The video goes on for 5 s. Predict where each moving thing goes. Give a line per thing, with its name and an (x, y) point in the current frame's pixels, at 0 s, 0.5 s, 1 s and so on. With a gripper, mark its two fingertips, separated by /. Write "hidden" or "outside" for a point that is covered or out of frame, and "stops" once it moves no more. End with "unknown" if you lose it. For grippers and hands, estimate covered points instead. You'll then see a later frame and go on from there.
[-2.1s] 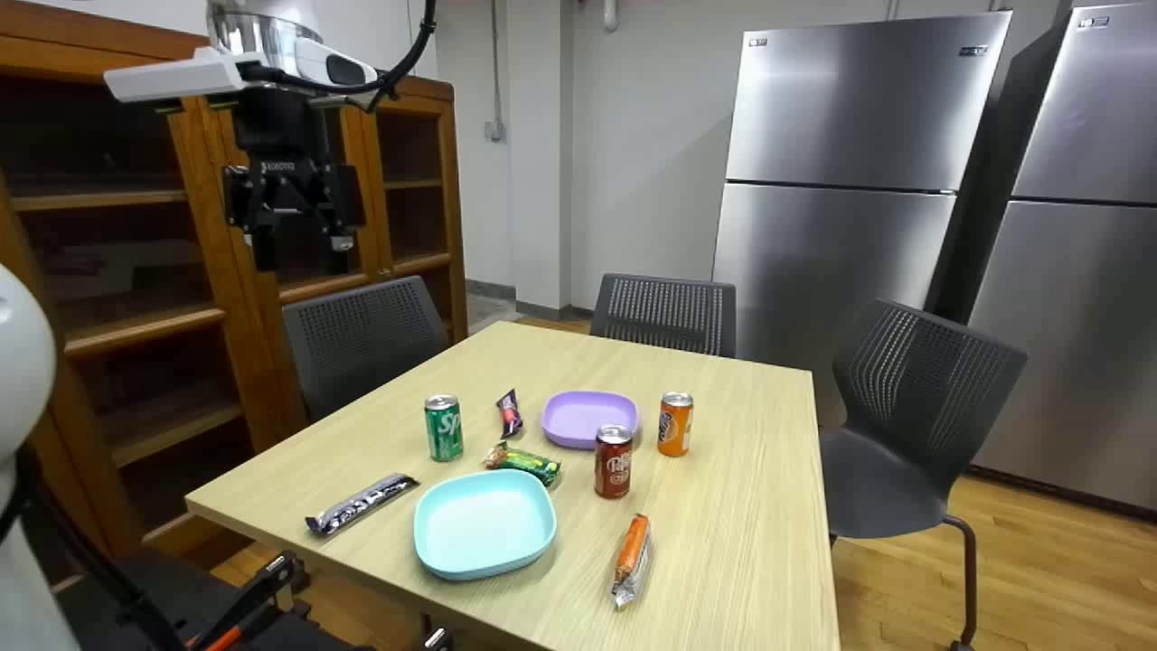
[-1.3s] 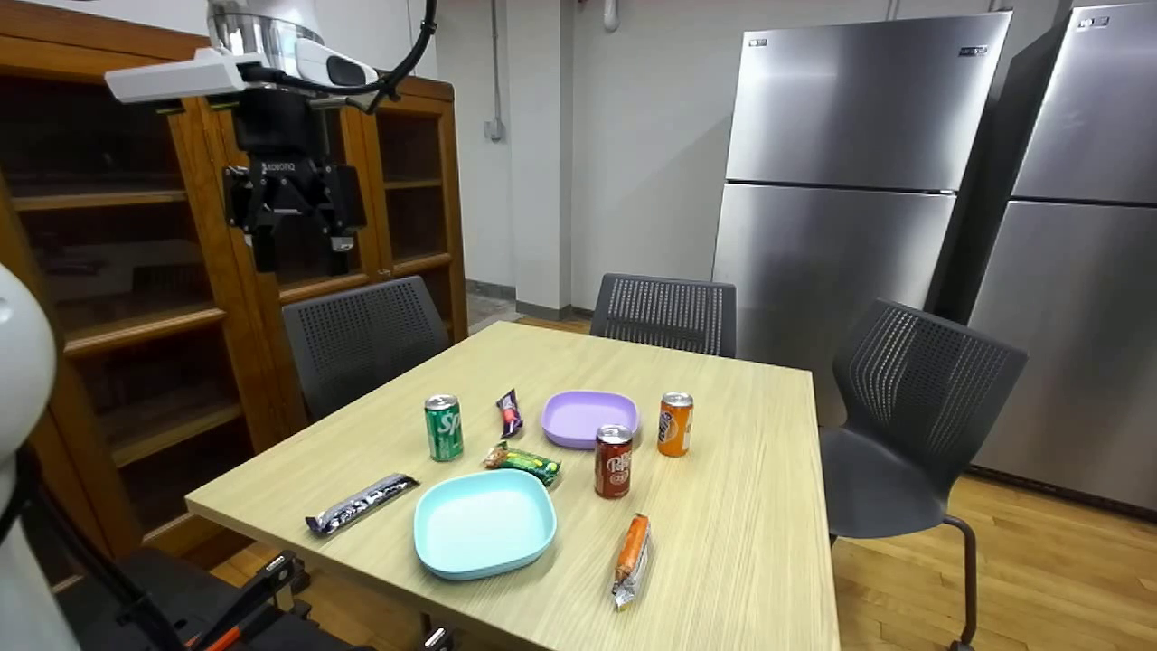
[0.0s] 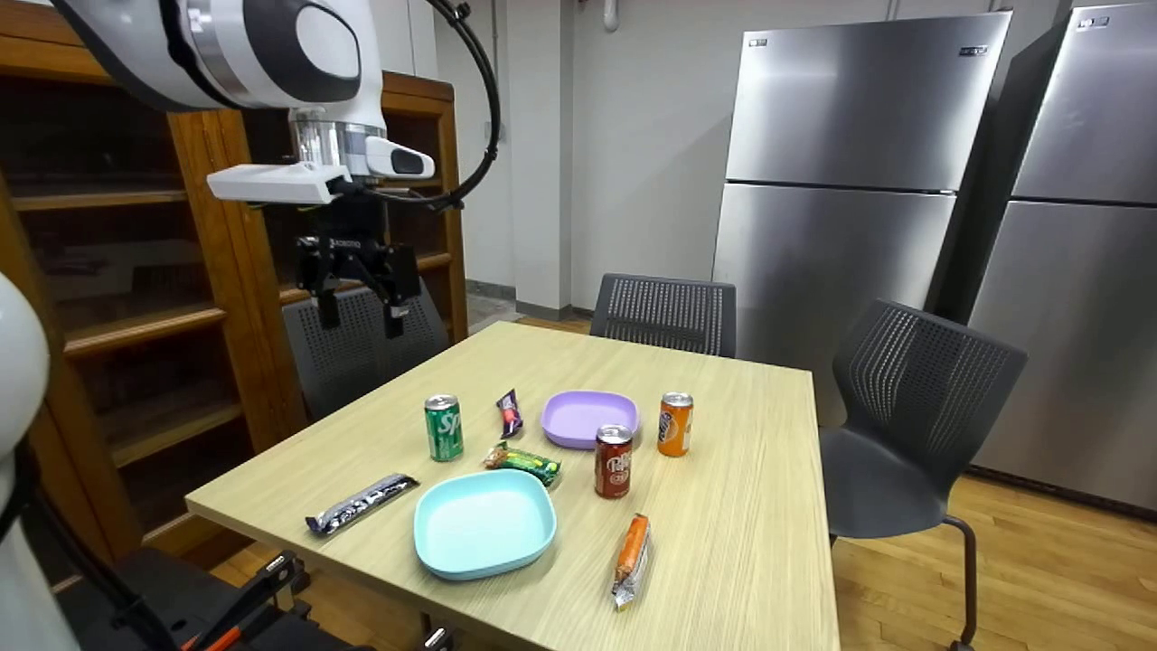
gripper: (397, 336)/(335, 329) (447, 366)/(387, 360) (486, 371)/(430, 369) (484, 382)/(428, 380) (493, 443)/(439, 445) (503, 442)/(453, 447) (522, 425)/(478, 432) (527, 416)/(488, 421) (534, 410)/(498, 415) (528, 411)/(494, 414) (524, 415)/(493, 415)

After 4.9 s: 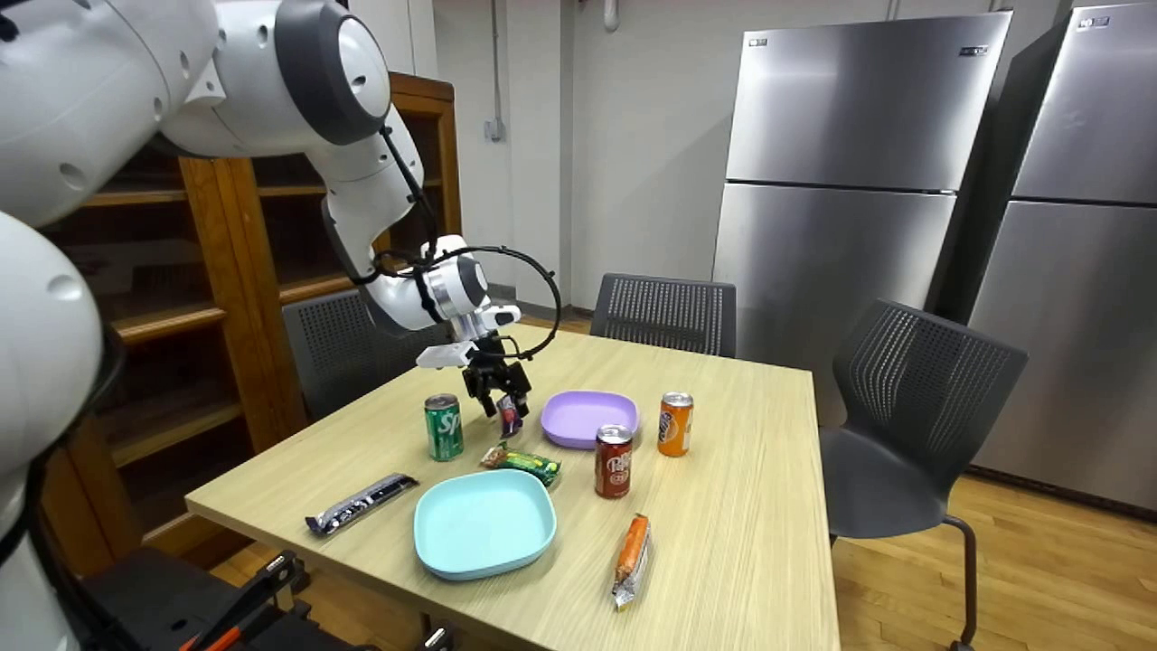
purple snack bar: (510, 414) (510, 414) (510, 414) (510, 414) (510, 414) (509, 411) (517, 396) (515, 368) (508, 378) (491, 408) (466, 447)
gripper: (525, 414)/(493, 415) (524, 414)/(494, 413) (525, 413)/(495, 412) (527, 414)/(498, 410) (526, 416)/(500, 411) (522, 415)/(512, 412) (525, 404)/(520, 403) (521, 374)/(516, 372) (519, 379)/(514, 378) (498, 417)/(493, 416) (475, 460)/(470, 458)

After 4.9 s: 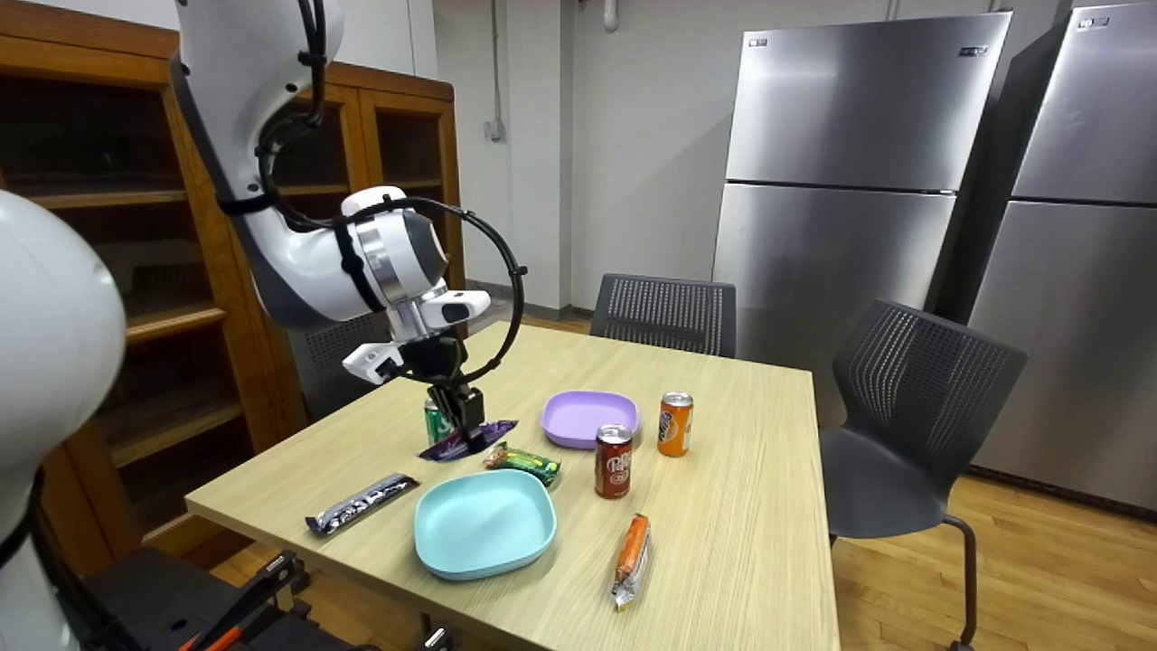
purple snack bar: (468, 439) (460, 467) (469, 477) (478, 490) (483, 503) stops
gripper: (479, 448)/(474, 447) (472, 476)/(468, 474) (480, 492)/(477, 489) (485, 497)/(483, 495) (489, 498)/(482, 491) (495, 457)/(481, 448) (511, 452)/(494, 444) (544, 465)/(523, 456) (543, 461)/(518, 450) (565, 455)/(528, 439) (596, 469)/(547, 451)

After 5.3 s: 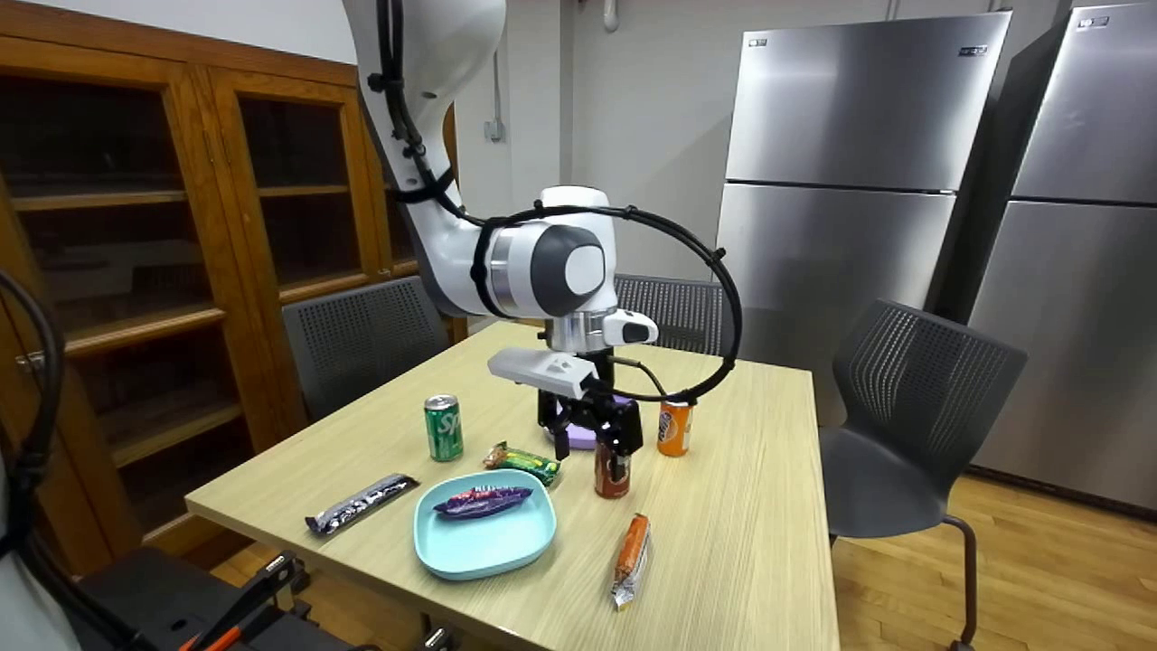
orange and silver snack bar: (631, 561) (631, 561) (631, 561) (631, 561) (631, 561) (639, 553) (636, 527) (601, 516) (536, 508) (485, 497) (472, 497)
gripper: (617, 478)/(564, 460) (648, 501)/(589, 484) (672, 528)/(610, 510) (674, 545)/(613, 530) (670, 554)/(623, 542) (661, 541)/(643, 537) (660, 510)/(642, 507) (626, 499)/(607, 495) (561, 491)/(544, 487) (511, 478)/(496, 473) (504, 477)/(492, 471)

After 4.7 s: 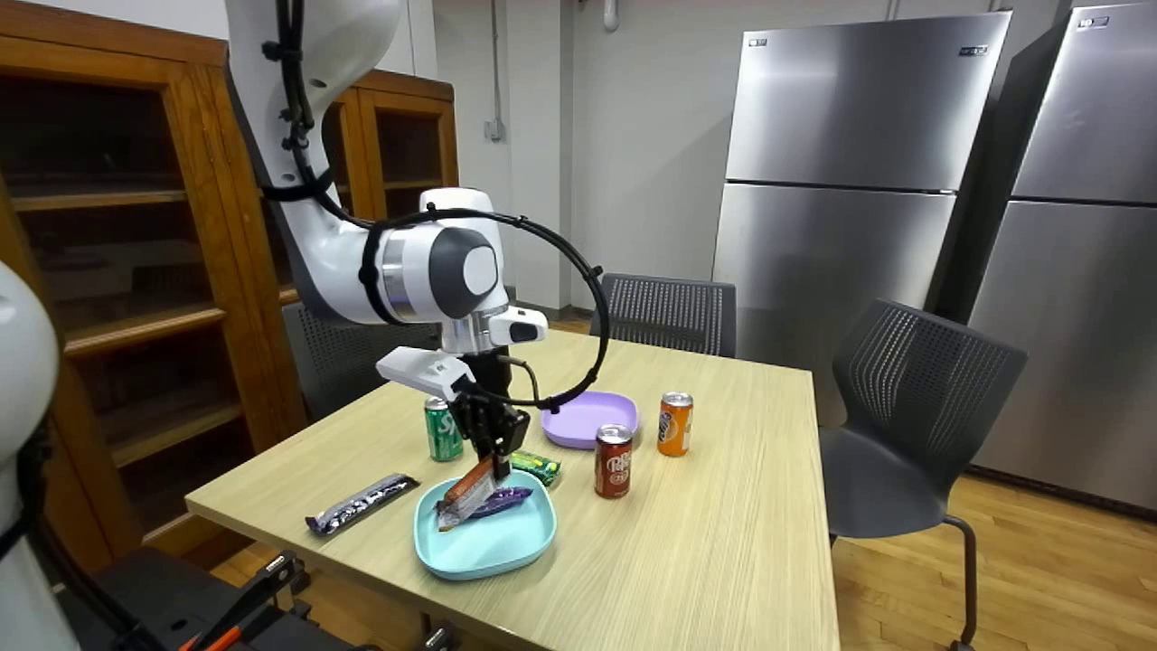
orange and silver snack bar: (470, 492) (475, 501) (482, 512) (489, 516) stops
gripper: (502, 475)/(489, 470) (507, 486)/(497, 480) (511, 502)/(502, 494) (521, 494)/(497, 477) (530, 455)/(498, 435) (530, 437)/(500, 416) (526, 437)/(501, 415) (532, 444)/(509, 422) (536, 456)/(513, 434) (539, 466)/(519, 442) (542, 469)/(524, 444)

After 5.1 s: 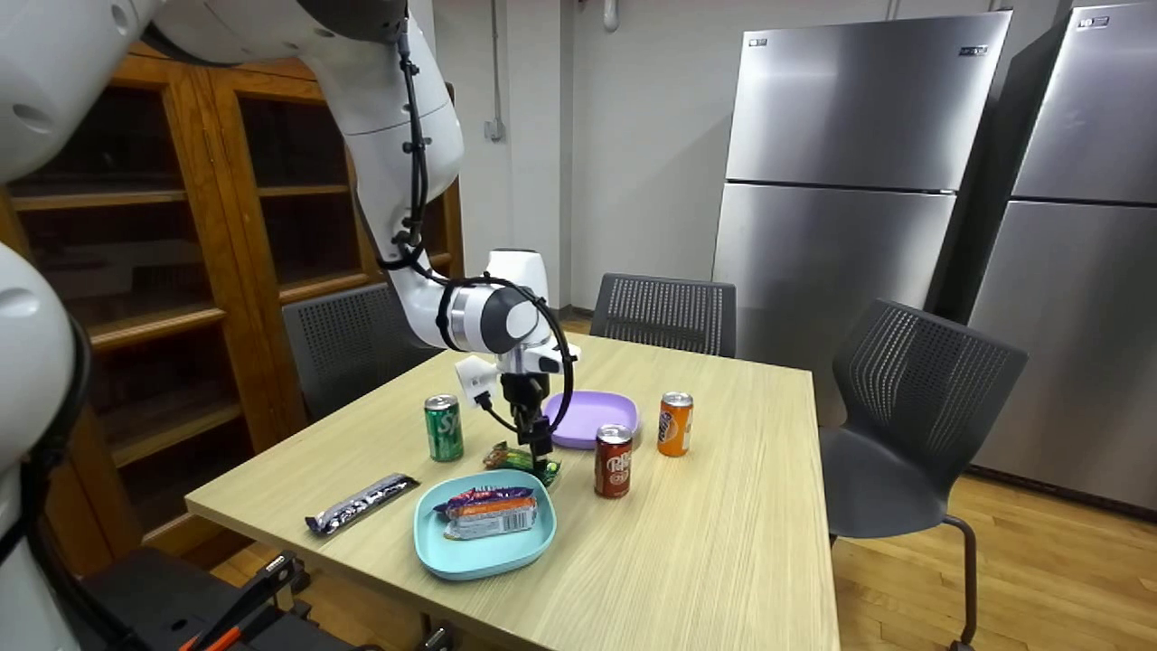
gripper: (542, 470)/(524, 445) (541, 474)/(523, 449) (541, 470)/(527, 451) (537, 464)/(533, 458) (536, 463)/(534, 461) (542, 467)/(530, 450) (545, 464)/(528, 439) (544, 462)/(527, 438) (546, 477)/(529, 450) (552, 483)/(536, 455) (558, 487)/(543, 458)

